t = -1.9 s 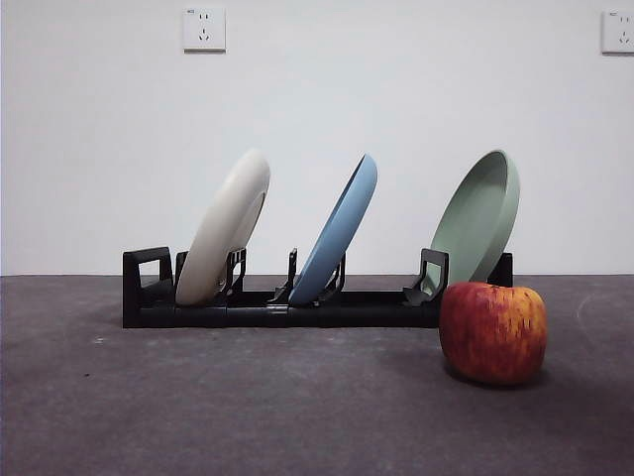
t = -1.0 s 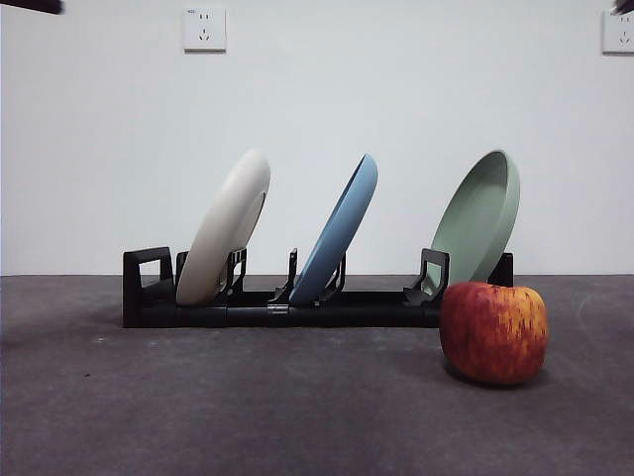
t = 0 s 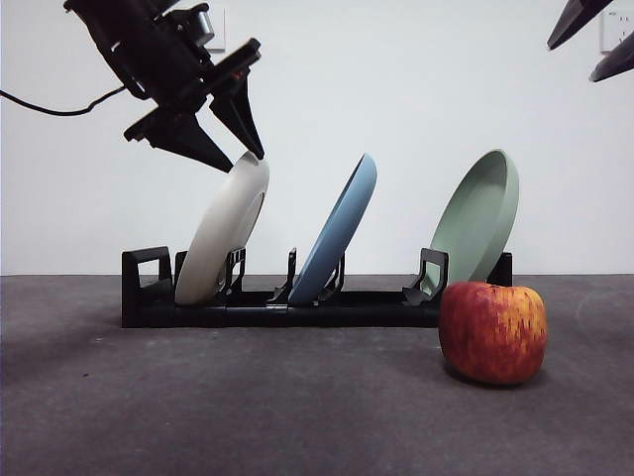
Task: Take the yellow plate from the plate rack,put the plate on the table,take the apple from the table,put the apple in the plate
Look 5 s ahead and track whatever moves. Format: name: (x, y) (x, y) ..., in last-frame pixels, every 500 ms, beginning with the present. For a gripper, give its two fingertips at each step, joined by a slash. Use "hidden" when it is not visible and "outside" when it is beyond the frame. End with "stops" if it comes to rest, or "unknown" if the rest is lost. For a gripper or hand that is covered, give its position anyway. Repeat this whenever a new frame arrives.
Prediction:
pale yellow plate: (224, 227) (218, 187) (177, 21) (152, 34) (202, 180) (252, 322) (262, 372) stops
red apple: (493, 333) (493, 333) (493, 333) (493, 333) (493, 333) (493, 333) (493, 333) (493, 333) (493, 333) (494, 329) (388, 143)
left gripper: (232, 171)/(263, 158) (256, 162)/(261, 161) outside outside (327, 267)/(320, 255) (339, 343)/(305, 302) (349, 408)/(292, 342) outside outside outside outside
right gripper: (549, 49)/(591, 80) (549, 48)/(591, 80) (550, 48)/(592, 80) (554, 52)/(597, 82) (557, 55)/(600, 83) (557, 55)/(600, 83) (530, 49)/(590, 82) (449, 108)/(539, 138) (440, 328)/(535, 315) (447, 355)/(535, 323) (342, 159)/(433, 147)

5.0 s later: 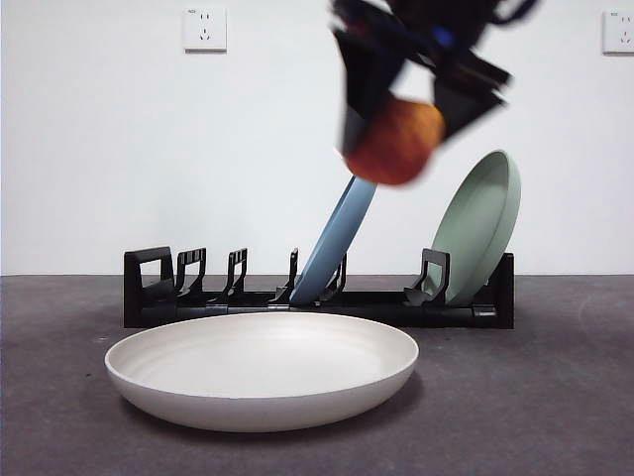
red apple: (392, 138) (289, 255) (267, 321) (267, 331) stops
left gripper: outside outside outside outside outside outside outside outside outside (18, 69)/(23, 62) (2, 67)/(7, 59)
right gripper: (347, 154)/(437, 143) (240, 280)/(333, 258) (217, 349)/(311, 318) (217, 364)/(313, 332) (212, 331)/(321, 317) (212, 218)/(316, 226) outside outside outside (570, 69)/(574, 77) (581, 87)/(584, 97)

